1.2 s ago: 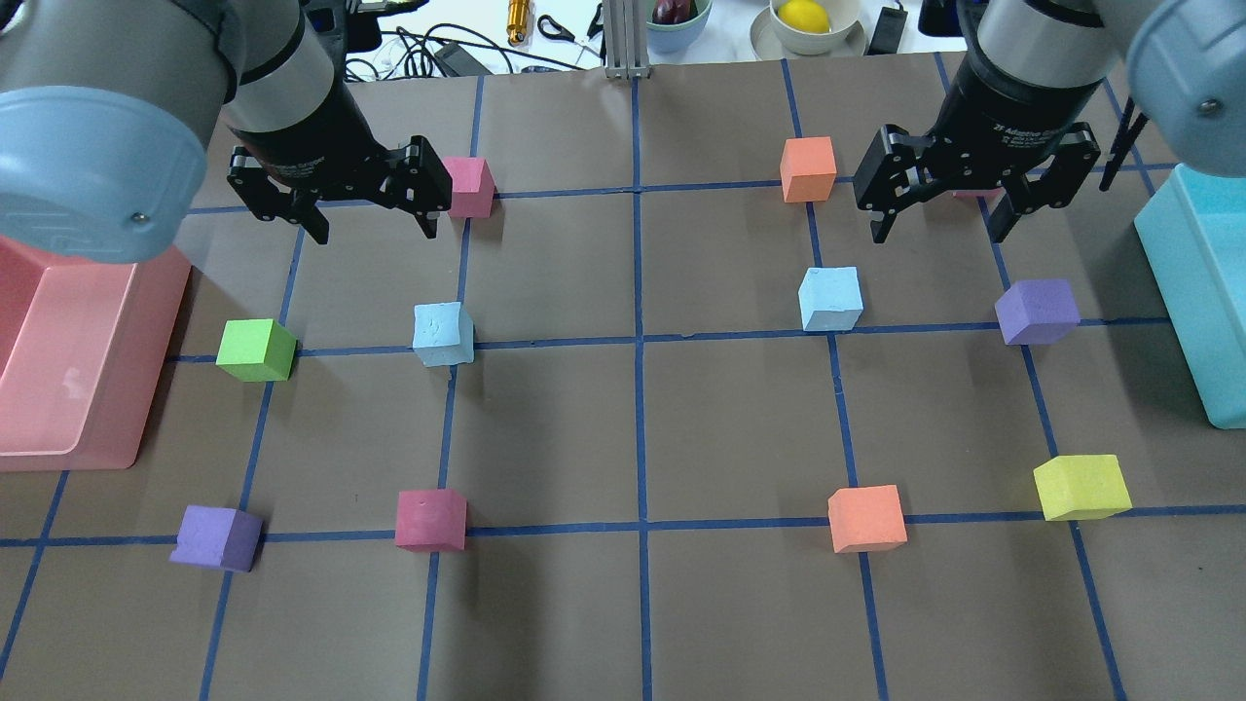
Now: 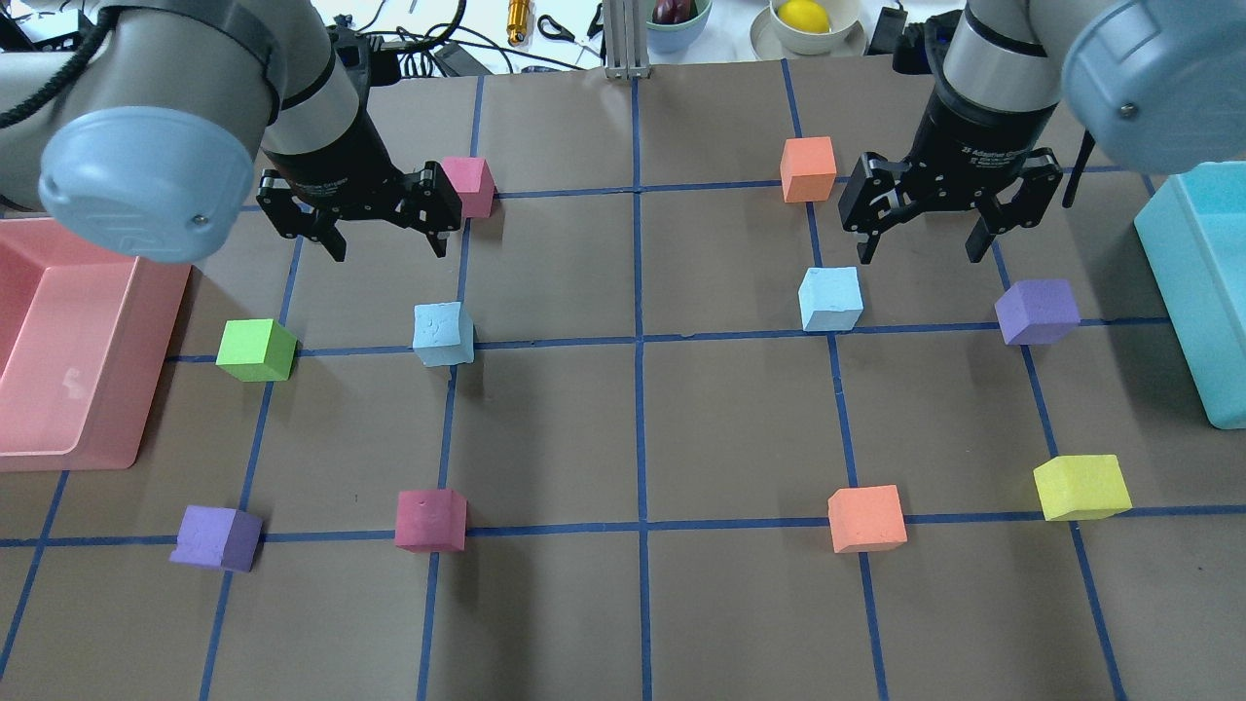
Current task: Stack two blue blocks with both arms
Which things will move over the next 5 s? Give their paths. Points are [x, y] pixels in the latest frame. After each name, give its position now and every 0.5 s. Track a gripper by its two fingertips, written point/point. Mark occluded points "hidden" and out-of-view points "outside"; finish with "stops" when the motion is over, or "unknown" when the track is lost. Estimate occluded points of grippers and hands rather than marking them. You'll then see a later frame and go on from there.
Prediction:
light blue block: [831, 298] [831, 298] [831, 298] [828, 297] [815, 293] [802, 289] [721, 306] [670, 318] [654, 323] [649, 326] [644, 329]
robot's left gripper: [349, 255]/[440, 250] [376, 280]/[458, 276] [375, 316]/[448, 307] [389, 329]/[457, 319] [409, 342]/[475, 334] [426, 340]/[471, 335] [428, 330]/[466, 327] [419, 322]/[458, 319] [406, 314]/[447, 312] [404, 306]/[447, 304] [438, 311]/[481, 309]
robot's right gripper: [866, 255]/[965, 253] [832, 239]/[915, 239] [811, 261]/[884, 261] [803, 291]/[873, 291] [807, 300]/[862, 301] [800, 288]/[843, 292] [692, 306]/[736, 312] [643, 316]/[684, 321] [629, 330]/[669, 334] [621, 329]/[674, 335] [625, 282]/[695, 290]

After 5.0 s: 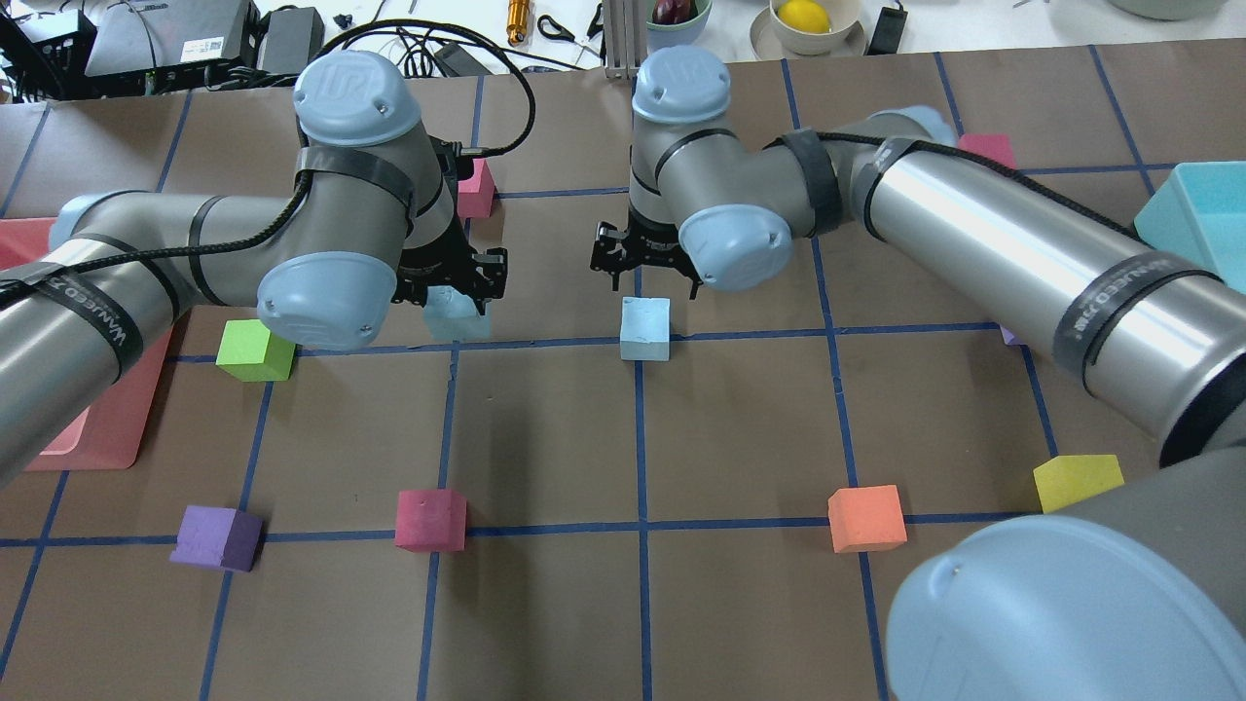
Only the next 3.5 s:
light blue block: [456, 313] [503, 318] [597, 311] [635, 311] [646, 319] [642, 314] stops
robot's left gripper: [436, 311]/[480, 308] [491, 321]/[534, 316] [575, 309]/[617, 302] [618, 311]/[658, 305] [624, 320]/[664, 315] [601, 308]/[673, 302] [551, 253]/[628, 249] [394, 215]/[479, 212]
robot's right gripper: [623, 285]/[693, 293] [728, 224]/[806, 230] [816, 204]/[907, 207] [865, 190]/[962, 193] [875, 189]/[976, 193] [878, 208]/[981, 212] stops

